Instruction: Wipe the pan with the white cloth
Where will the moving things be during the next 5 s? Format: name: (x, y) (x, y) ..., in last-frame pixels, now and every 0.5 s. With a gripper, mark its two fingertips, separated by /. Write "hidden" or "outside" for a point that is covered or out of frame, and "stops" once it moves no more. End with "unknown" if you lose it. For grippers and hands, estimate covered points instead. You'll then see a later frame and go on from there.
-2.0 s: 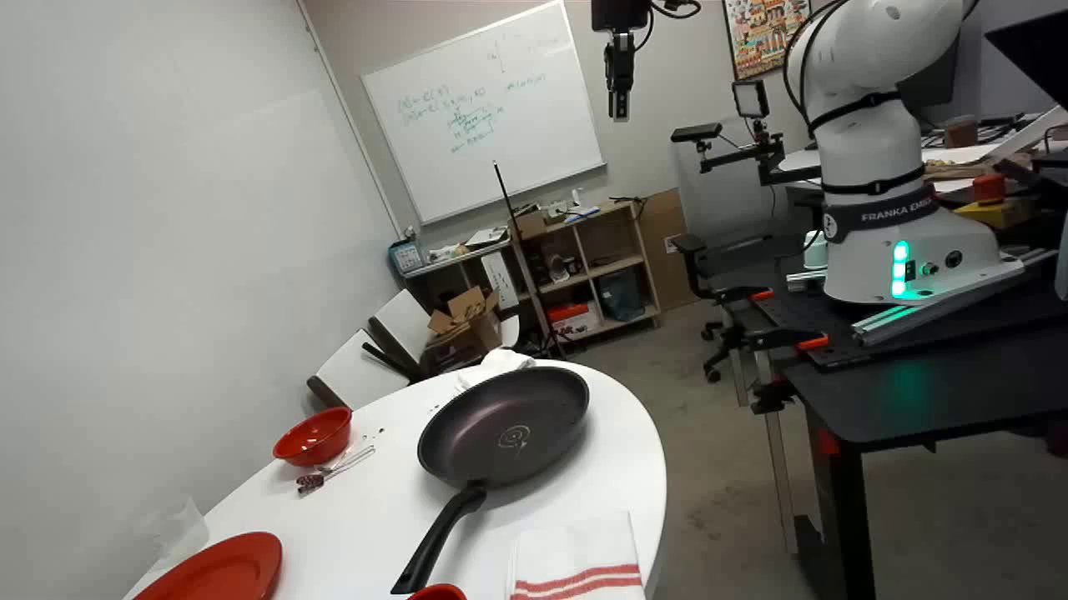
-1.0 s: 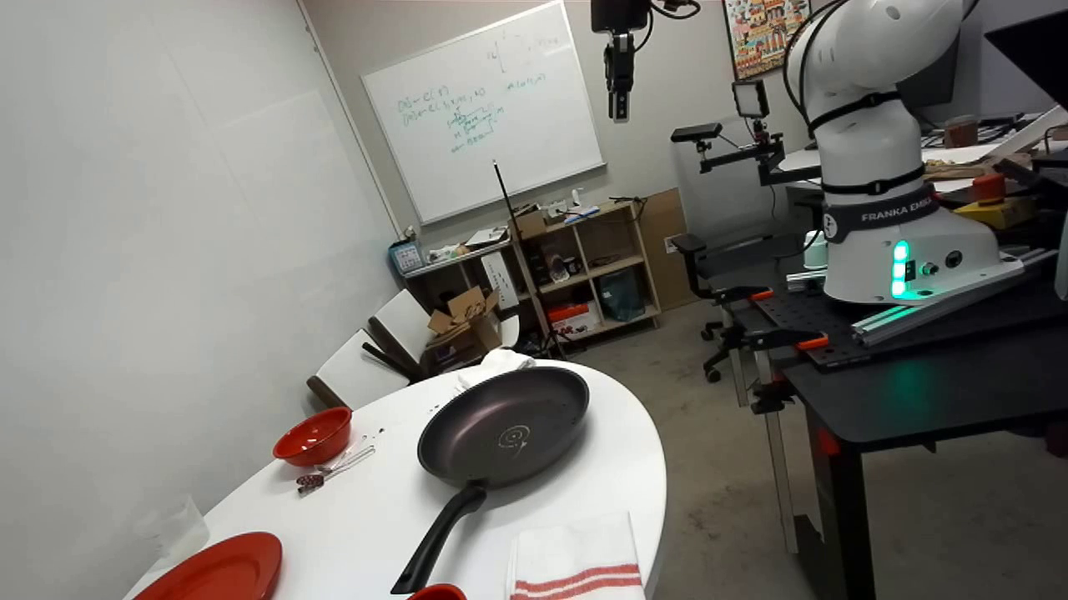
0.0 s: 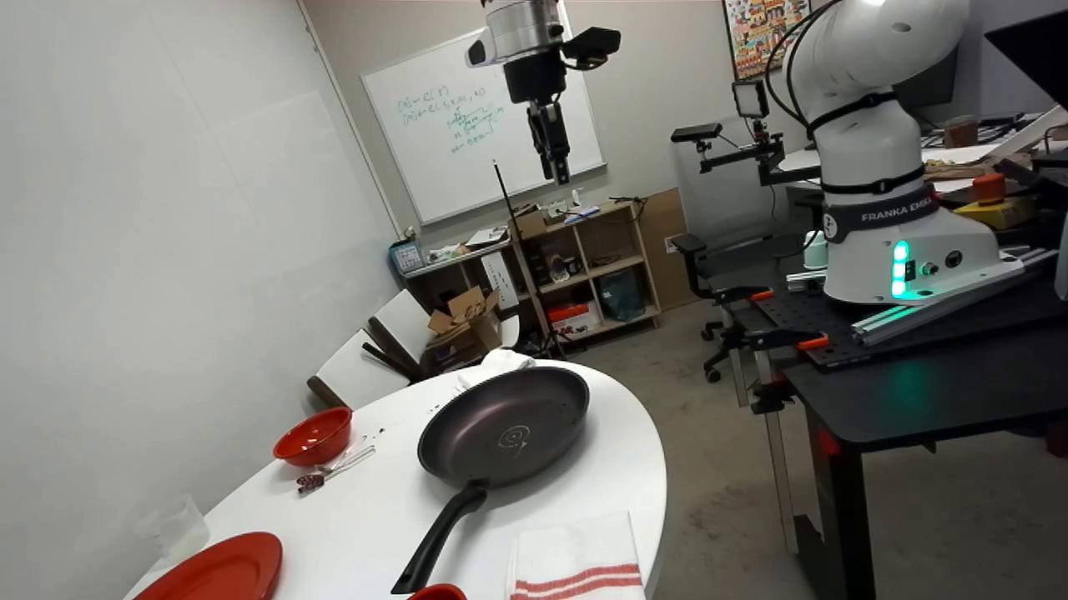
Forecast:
gripper: (549, 178)/(560, 189) (523, 211)/(544, 232) (510, 254)/(545, 277) (510, 315)/(556, 329) (514, 343)/(565, 351) (511, 347)/(563, 355) (480, 404)/(538, 413) (459, 479)/(517, 496) (460, 492)/(503, 516) (485, 493)/(518, 520) (500, 505)/(527, 534)

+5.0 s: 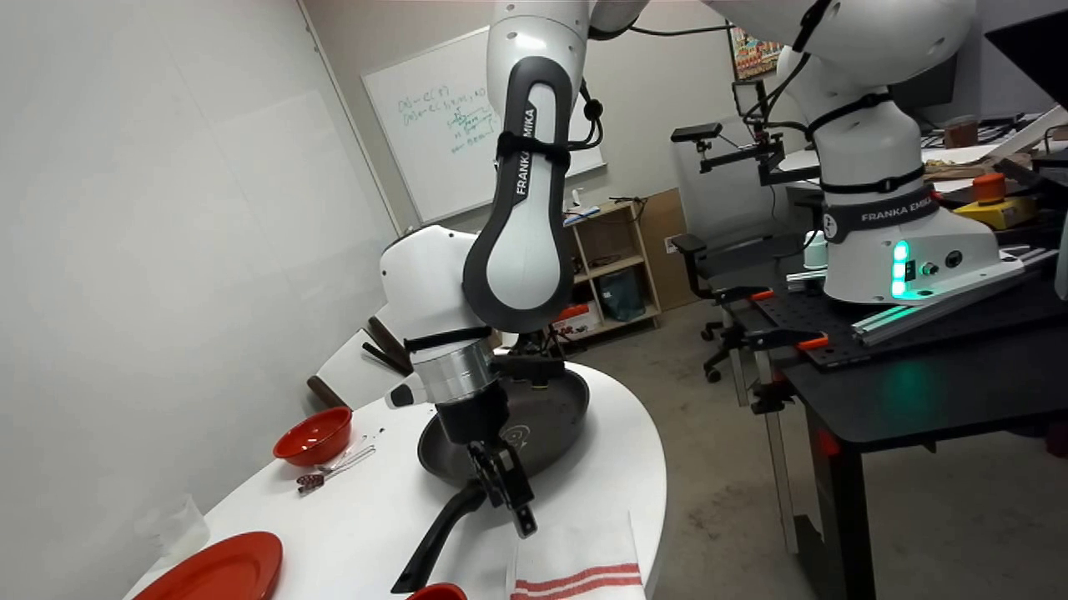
white cloth with red stripes: (576, 570) (576, 570) (576, 570) (577, 572) (579, 573) (580, 575) (574, 572) (538, 556) (501, 493) (466, 428) (452, 397)
gripper: (500, 505)/(527, 534) (505, 512)/(524, 542) (508, 529)/(525, 560) (507, 534)/(524, 566) (518, 541)/(537, 575) (525, 556)/(539, 581) (527, 571)/(531, 578) (494, 538)/(497, 545) (470, 461)/(472, 467) (442, 379)/(442, 384) (432, 346)/(429, 349)

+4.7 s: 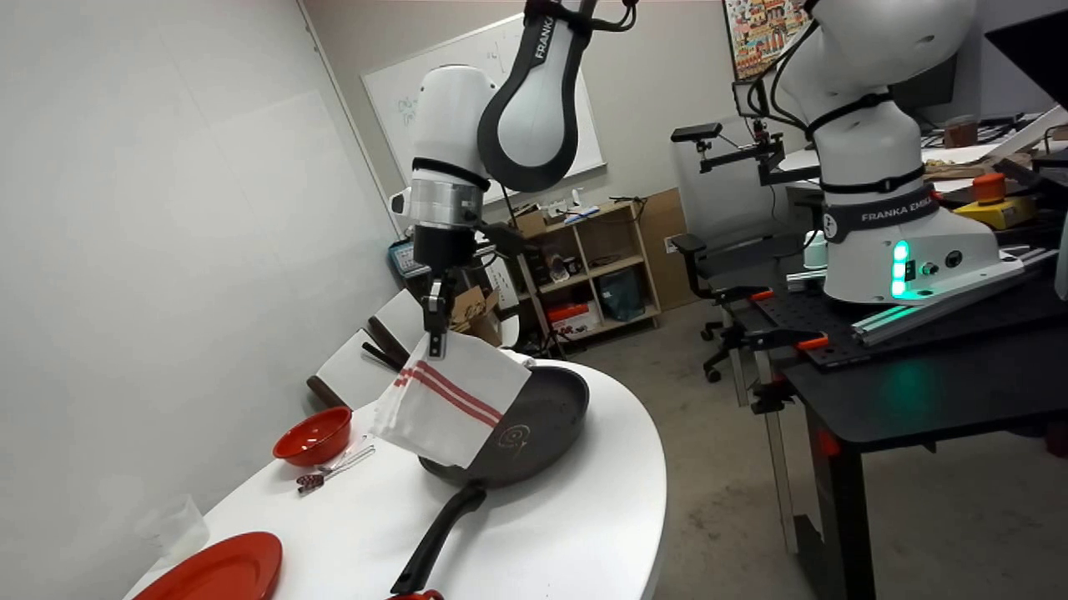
white cloth with red stripes: (451, 398) (454, 396) (457, 393) (460, 392) (479, 393) (508, 402) (525, 410) (523, 418) (511, 426) (504, 435) (501, 436)
gripper: (435, 356)/(433, 360) (432, 348)/(428, 351) (448, 355)/(443, 357) (449, 356)/(444, 357) (468, 360)/(464, 361) (501, 368)/(497, 371) (520, 378)/(517, 382) (516, 390)/(513, 396) (504, 402)/(501, 409) (488, 427)/(485, 433) (488, 426)/(484, 431)

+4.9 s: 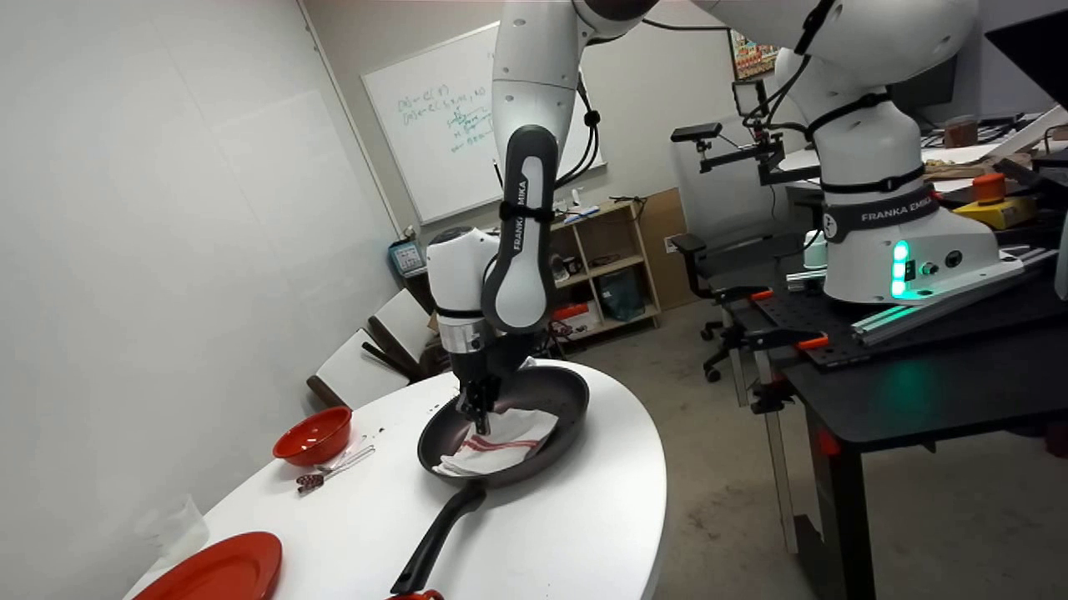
white cloth with red stripes: (499, 442) (507, 419) (515, 396) (511, 410) (505, 426) (508, 424) (513, 419) (517, 415) (517, 420) (517, 425) (515, 429)
gripper: (487, 429)/(483, 434) (498, 399)/(494, 404) (517, 369)/(513, 373) (509, 385)/(505, 390) (500, 413)/(496, 419) (504, 406)/(501, 411) (519, 382)/(516, 387) (513, 397)/(510, 402) (509, 415)/(506, 420) (520, 410)/(518, 416) (519, 417)/(517, 423)

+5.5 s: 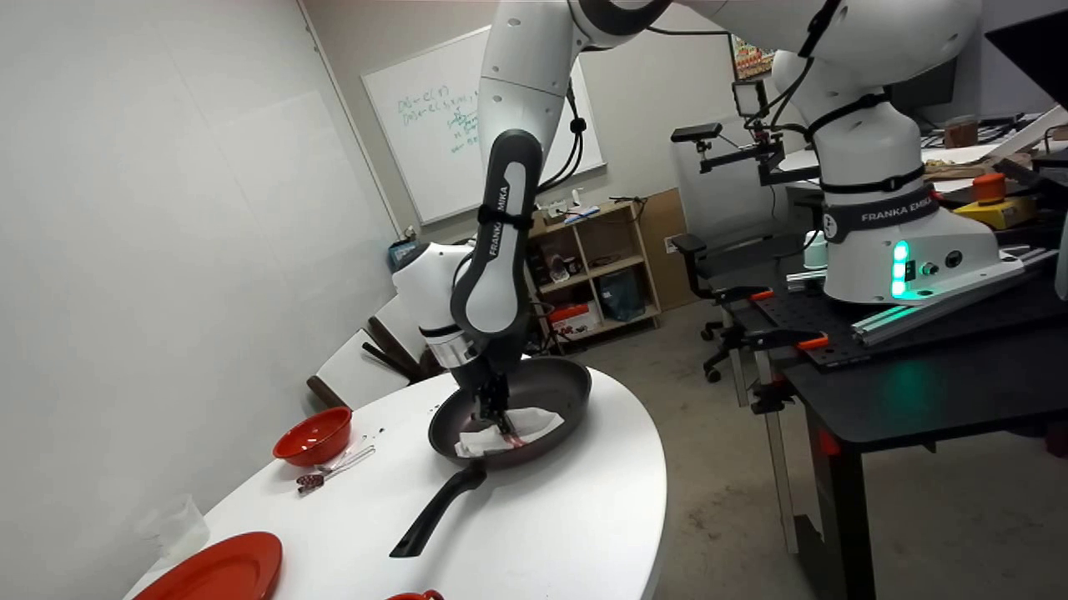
white cloth with red stripes: (509, 432) (509, 426) (509, 424) (507, 425) (506, 426) (507, 422) (509, 416) (509, 405) (501, 382) (494, 358) (481, 341)
gripper: (510, 424)/(508, 431) (511, 422)/(509, 428) (519, 396)/(516, 402) (524, 386)/(522, 391) (513, 400)/(510, 406) (499, 426)/(497, 432) (504, 414)/(502, 420) (516, 389)/(514, 395) (501, 372)/(498, 377) (490, 329)/(486, 333) (474, 301)/(470, 305)

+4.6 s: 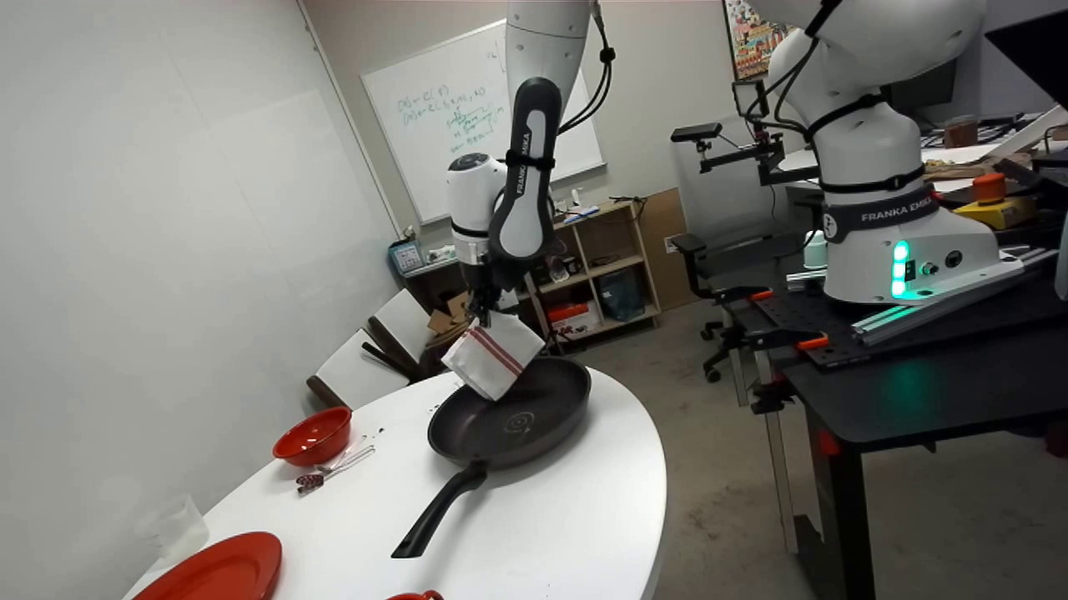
white cloth with red stripes: (492, 353) (479, 338) (469, 326) (471, 323) (471, 323) (471, 320) (469, 318) (452, 332) (447, 344) (456, 348) (467, 350)
gripper: (487, 322)/(484, 326) (472, 299)/(468, 302) (463, 297)/(458, 300) (465, 296)/(460, 299) (465, 297)/(459, 299) (468, 292)/(462, 295) (464, 289)/(458, 292) (446, 304)/(440, 307) (443, 318)/(437, 320) (455, 325)/(449, 326) (463, 323)/(458, 324)

